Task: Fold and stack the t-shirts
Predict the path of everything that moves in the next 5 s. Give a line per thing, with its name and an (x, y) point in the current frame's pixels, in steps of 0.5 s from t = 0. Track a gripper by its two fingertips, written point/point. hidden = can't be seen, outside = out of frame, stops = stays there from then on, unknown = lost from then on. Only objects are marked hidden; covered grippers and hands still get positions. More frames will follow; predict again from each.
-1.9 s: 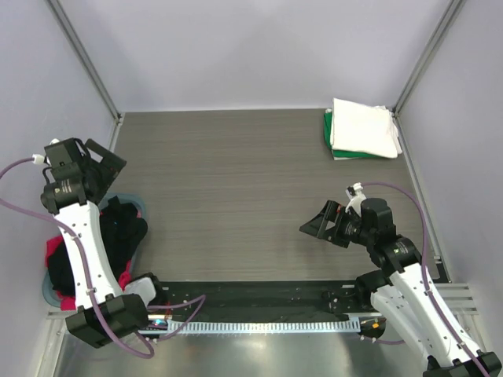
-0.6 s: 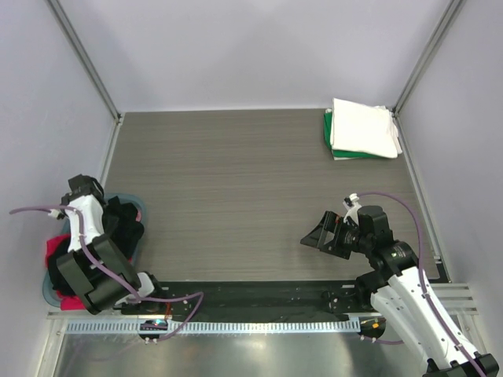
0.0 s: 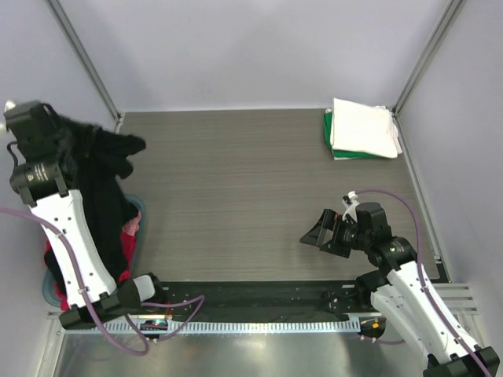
black t-shirt: (93, 200) (189, 130) (234, 162) (261, 182) (261, 182) (261, 183) (268, 182) (276, 185) stops
robot's left gripper: (97, 124)/(98, 124) (197, 85)/(198, 84) (172, 203)/(194, 189) (183, 238)/(202, 224) (160, 223)/(182, 211) (153, 223)/(176, 210) (153, 223)/(176, 210) (150, 222)/(172, 209) (179, 227)/(197, 218) (196, 159)/(214, 149) (210, 138)/(221, 129)
robot's right gripper: (301, 240)/(319, 248) (305, 216)/(324, 222) (308, 213)/(328, 221) (291, 231)/(313, 240) (228, 230)/(251, 228) (221, 232)/(233, 230) (232, 234)/(232, 234) (313, 226)/(338, 227) (289, 233)/(318, 233) (285, 225)/(310, 229) (282, 231)/(307, 233)

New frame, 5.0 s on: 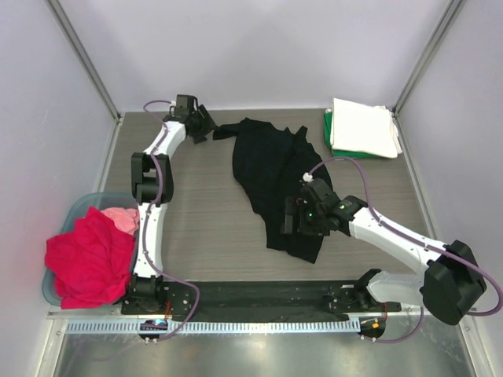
black t-shirt: (278, 188) (279, 188) (261, 183) (250, 184) (248, 185) (248, 185) (264, 214) (269, 224) stops
robot's left gripper: (209, 139)/(220, 130) (226, 135)/(226, 135) (181, 118)/(181, 118) (169, 163)/(169, 163) (156, 176)/(156, 176) (163, 206)/(163, 206) (161, 206)/(161, 206) (156, 208)/(156, 208) (150, 210)/(150, 210) stops
robot's right gripper: (282, 231)/(307, 233) (284, 235)/(309, 237) (292, 223)/(317, 227) (292, 237)/(316, 243) (284, 207)/(309, 212) (251, 180)/(272, 183) (281, 224)/(303, 229) (290, 160)/(315, 164) (280, 146)/(301, 147) (280, 149)/(296, 149) (281, 150)/(281, 150)

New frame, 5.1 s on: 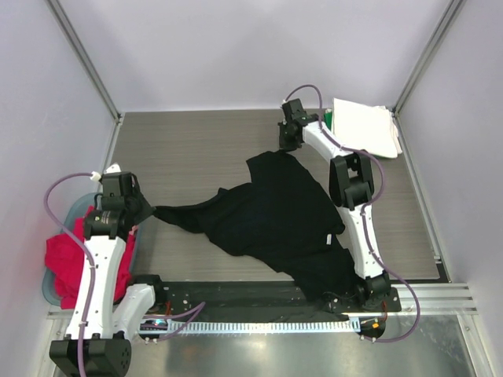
black t-shirt: (268, 225) (244, 158) (255, 163) (279, 223) (254, 215) (255, 234) (255, 235) (253, 212) (251, 195) stops
robot's left gripper: (148, 209)/(148, 209) (120, 150)/(120, 150) (70, 135)/(70, 135) (52, 135)/(52, 135) (144, 121)/(145, 121) (160, 167)/(174, 153) (168, 199)/(183, 188) (171, 196)/(185, 186) (173, 164)/(186, 154) (153, 188)/(167, 176) (154, 251)/(162, 237)
robot's right gripper: (281, 150)/(281, 150) (327, 72)/(327, 72) (436, 107)/(436, 107) outside (310, 73)/(311, 73) (292, 125)/(315, 123) (294, 185)/(316, 187) (290, 176)/(312, 176) (283, 145)/(304, 148) (282, 147)/(307, 151) (306, 213)/(330, 220)

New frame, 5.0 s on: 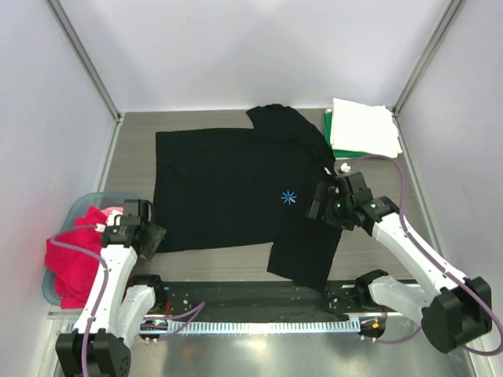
black t-shirt: (251, 192) (251, 192) (251, 192) (251, 193) (251, 193) (251, 191) (251, 184) (251, 172) (250, 166) stops
robot's left gripper: (154, 251)/(162, 237) (157, 257)/(162, 244) (160, 236)/(161, 235) (160, 231)/(160, 231) (160, 233)/(160, 233) (161, 237)/(161, 237) (156, 221)/(156, 221) (157, 205)/(157, 205) (154, 200)/(154, 200) (145, 193)/(159, 180) (146, 208)/(162, 192)
robot's right gripper: (306, 214)/(330, 223) (307, 226)/(330, 235) (311, 230)/(334, 242) (296, 255)/(323, 263) (302, 277)/(324, 283) (311, 279)/(311, 279) (307, 231)/(308, 231) (308, 181)/(308, 181) (304, 157)/(304, 157) (289, 134)/(313, 133) (320, 182)/(341, 189)

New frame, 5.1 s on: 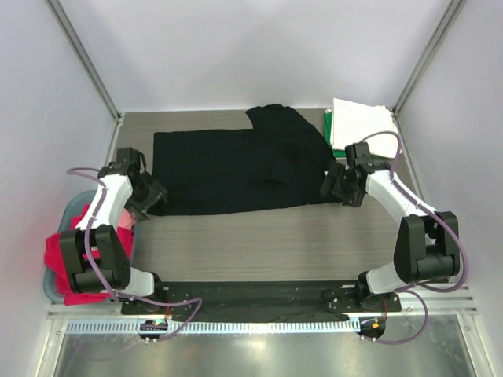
black t-shirt: (250, 165) (250, 165) (250, 165) (250, 165) (253, 175) (257, 185) (261, 194) stops
robot's left gripper: (150, 217)/(166, 202) (156, 225)/(170, 210) (158, 220)/(168, 208) (162, 209)/(162, 209) (153, 177)/(153, 177) (161, 233)/(162, 232) (156, 237)/(168, 219) (166, 203)/(180, 190) (164, 216)/(187, 205) (168, 219)/(193, 210) (168, 219)/(194, 211)
robot's right gripper: (322, 194)/(342, 203) (328, 194)/(343, 205) (333, 193)/(339, 198) (333, 196)/(333, 196) (342, 159)/(343, 159) (352, 214)/(352, 214) (354, 208)/(370, 226) (307, 168)/(327, 178) (287, 116)/(308, 119) (279, 118)/(298, 120) (277, 121)/(285, 121)

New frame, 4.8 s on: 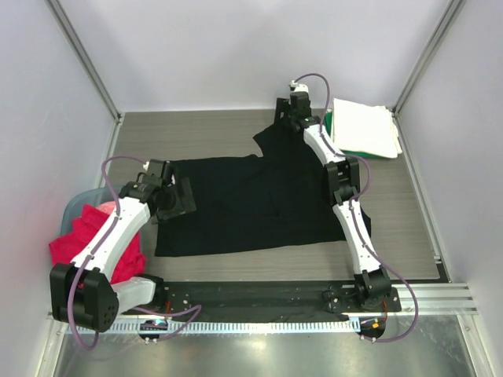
black t-shirt: (263, 196) (263, 196) (263, 196) (263, 199) (263, 200) (263, 200) (263, 209) (263, 214) (263, 214) (263, 214) (252, 205)
robot's left gripper: (169, 219)/(194, 211) (167, 219)/(193, 211) (157, 168)/(177, 158) (163, 164)/(177, 156) (159, 167)/(172, 159) (167, 164)/(167, 164) (157, 179)/(157, 179) (160, 201)/(160, 201) (149, 212)/(166, 197) (184, 212)/(202, 204) (189, 225)/(206, 218)
robot's right gripper: (275, 119)/(293, 120) (284, 122)/(284, 122) (302, 113)/(302, 113) (299, 137)/(299, 137) (298, 133)/(298, 133) (303, 138)/(303, 138) (322, 166)/(322, 166) (336, 188)/(336, 188) (339, 193)/(360, 208) (312, 205)/(330, 218) (292, 183)/(309, 195)

